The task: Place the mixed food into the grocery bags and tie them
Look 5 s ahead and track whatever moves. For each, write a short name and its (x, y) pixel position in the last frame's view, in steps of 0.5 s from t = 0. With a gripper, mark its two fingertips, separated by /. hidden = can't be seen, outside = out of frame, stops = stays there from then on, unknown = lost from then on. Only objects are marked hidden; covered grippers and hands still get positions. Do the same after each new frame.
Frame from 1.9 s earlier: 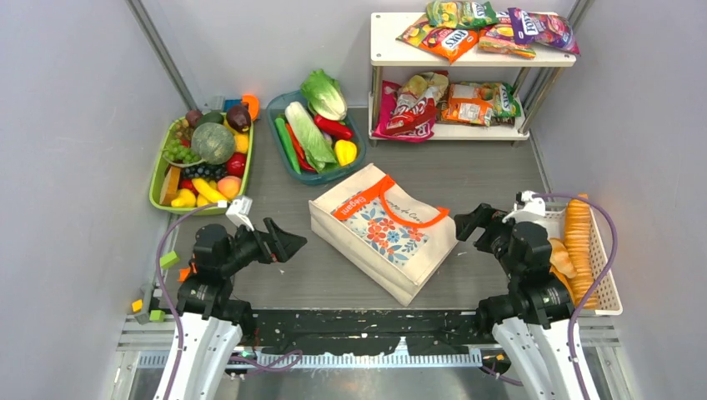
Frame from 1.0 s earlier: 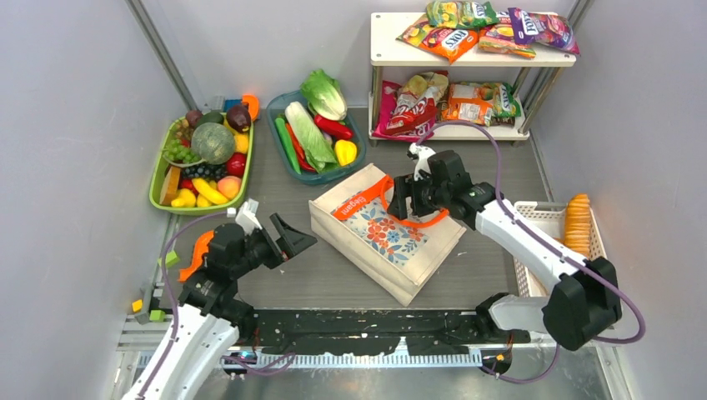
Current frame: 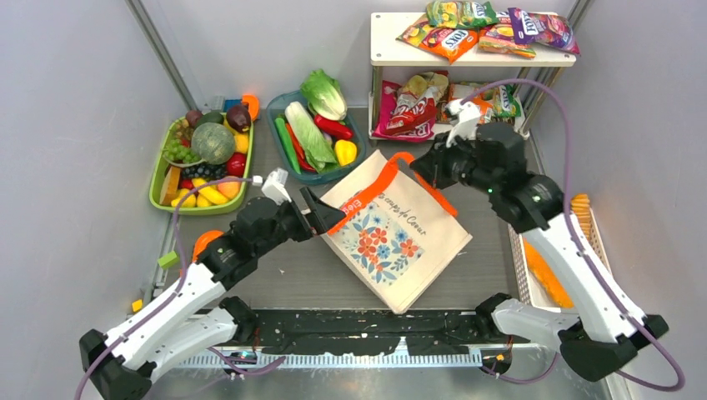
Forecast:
beige tote bag with orange handles: (393, 230) (410, 231) (396, 233) (384, 233) (375, 233) stops
light blue plastic bag: hidden (426, 208) (400, 211) (379, 217) (371, 220) (369, 221) (369, 221) (373, 222) (371, 222) (372, 226) (373, 228)
robot's left gripper: (322, 221)/(344, 213) (329, 195)/(351, 192) (357, 200)/(375, 204) (344, 189)/(362, 195) (329, 194)/(331, 194) (307, 211)/(308, 211) (293, 217)/(307, 218) (267, 198)/(292, 203) (341, 200)/(361, 208) (360, 190)/(386, 201) (356, 188)/(383, 200)
robot's right gripper: (414, 166)/(415, 166) (400, 148)/(400, 148) (363, 147)/(363, 147) (320, 152)/(321, 152) (318, 152)/(338, 149) (381, 167)/(412, 161) (402, 212)/(419, 207) (408, 208)/(409, 208) (400, 209)/(400, 209) stops

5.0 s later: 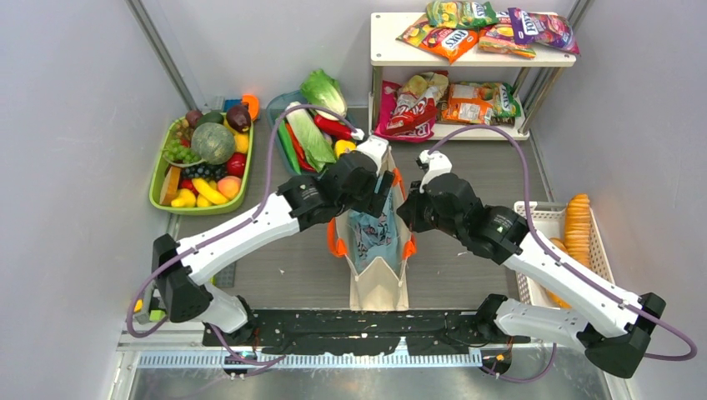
beige tote bag with orange handles: (374, 230) (375, 231) (379, 231) (383, 230) (386, 229) (386, 229) (386, 218) (387, 206) (382, 211) (362, 219) (355, 220)
light blue plastic bag: (373, 228) (374, 229) (336, 184) (277, 186) (240, 221) (258, 215) (269, 212) stops
robot's left gripper: (357, 188)/(383, 200) (368, 211)/(368, 211) (338, 154)/(338, 154) (207, 141)/(209, 140) (273, 177)/(306, 177) (337, 190)/(365, 193) (344, 194)/(345, 194) (311, 178)/(312, 178) (323, 185)/(324, 185) (331, 201)/(331, 201) (314, 202)/(315, 202)
robot's right gripper: (401, 212)/(402, 212) (404, 213)/(405, 213) (414, 212)/(415, 212) (419, 212)/(419, 212) (419, 212)/(420, 212) (417, 212)/(418, 212) (438, 207)/(438, 207) (468, 192)/(469, 192) (465, 194)/(466, 194) (429, 187)/(461, 185) (435, 122)/(465, 130)

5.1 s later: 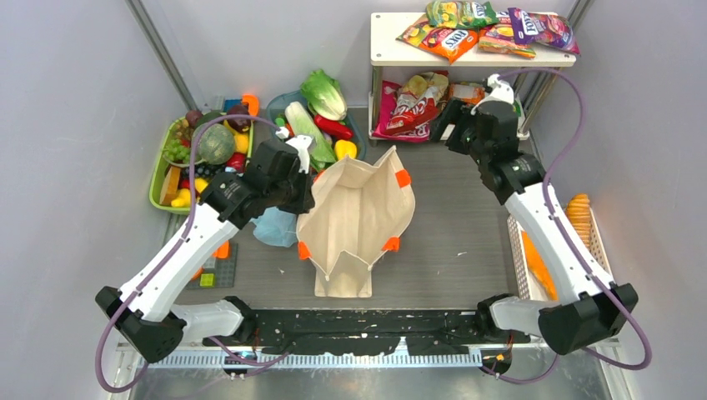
beige tote bag with orange handles: (353, 220) (349, 226) (346, 224) (343, 224) (342, 225) (339, 225) stops
red chip bag: (416, 104) (416, 104) (416, 105) (434, 106) (428, 132) (361, 170) (341, 204) (332, 216) (322, 213) (329, 212) (332, 229)
robot's left gripper: (312, 202)/(313, 202) (308, 203)/(309, 204) (309, 203)/(310, 204) (303, 205)/(303, 205) (301, 204)/(301, 204) (296, 201)/(297, 202) stops
robot's right gripper: (432, 125)/(460, 134) (426, 113)/(445, 129) (431, 114)/(432, 115) (447, 89)/(447, 90) (448, 106)/(449, 106) (378, 133)/(379, 133) (340, 165)/(341, 165) (327, 178)/(328, 178) (326, 182)/(326, 183) (339, 205)/(339, 205) (341, 237)/(342, 236)

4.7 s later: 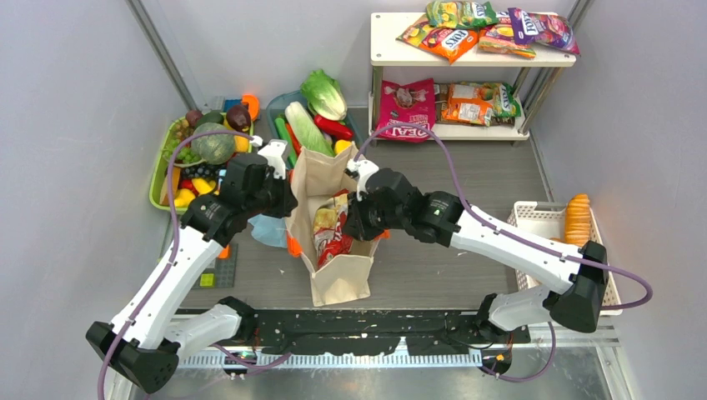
red chip bag: (333, 230) (331, 228) (331, 227) (330, 227) (348, 211) (336, 221) (330, 227) stops
robot's right gripper: (346, 230)/(347, 230) (353, 262)/(357, 258) (341, 212)/(364, 194) (370, 186)/(394, 176) (390, 168)/(391, 168) (400, 132)/(431, 127) (476, 59)/(505, 73) (510, 37)/(529, 60) (552, 34)/(563, 57) (545, 43)/(551, 65) (549, 36)/(553, 58)

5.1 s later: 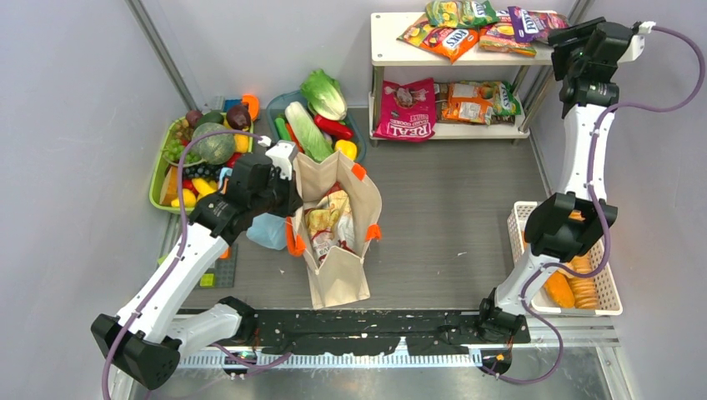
purple candy bag: (538, 27) (538, 27) (537, 25) (538, 21) (507, 16) (419, 105) (360, 193) (335, 209) (335, 207) (359, 215) (354, 224)
robot's right gripper: (551, 32)/(555, 54) (549, 22)/(549, 42) (545, 26)/(543, 47) (546, 30)/(546, 31) outside/(547, 0) (435, 103)/(436, 103) (361, 197)/(362, 197) (336, 207)/(336, 206) (341, 201)/(341, 201) (360, 207)/(361, 206) (346, 208)/(370, 184)

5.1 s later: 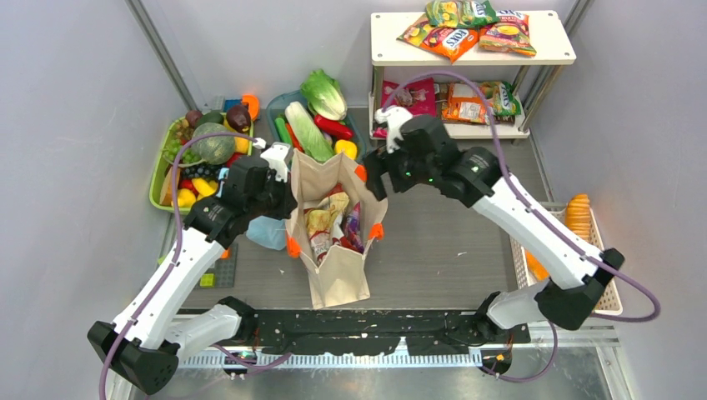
beige tote bag with orange handles: (336, 225) (340, 223) (358, 216) (413, 201) (468, 186) (464, 191) (463, 194) (463, 194) (464, 188) (465, 157) (463, 158)
red chip bag: (328, 227) (332, 224) (349, 215) (408, 199) (467, 183) (467, 185) (469, 186) (470, 186) (479, 180) (483, 167) (483, 168)
purple candy bag: (352, 227) (357, 224) (376, 215) (434, 205) (492, 196) (489, 199) (488, 199) (488, 199) (494, 200) hidden hidden
robot's left gripper: (295, 203)/(296, 203) (295, 203)/(296, 203) (309, 198)/(309, 198) (374, 158)/(374, 158) (413, 135)/(443, 145) (328, 144)/(364, 160) (268, 184)/(306, 194) (250, 192)/(288, 198) (246, 206)/(284, 212) (235, 211)/(271, 207) (240, 194)/(269, 187)
robot's right gripper: (367, 189)/(395, 172) (375, 202)/(394, 194) (408, 189)/(409, 189) (478, 174)/(479, 174) (500, 172)/(531, 192) (478, 147)/(510, 160) (446, 135)/(472, 151) (439, 131)/(461, 146) (474, 125)/(474, 126) (495, 102)/(520, 121) (457, 131)/(484, 137)

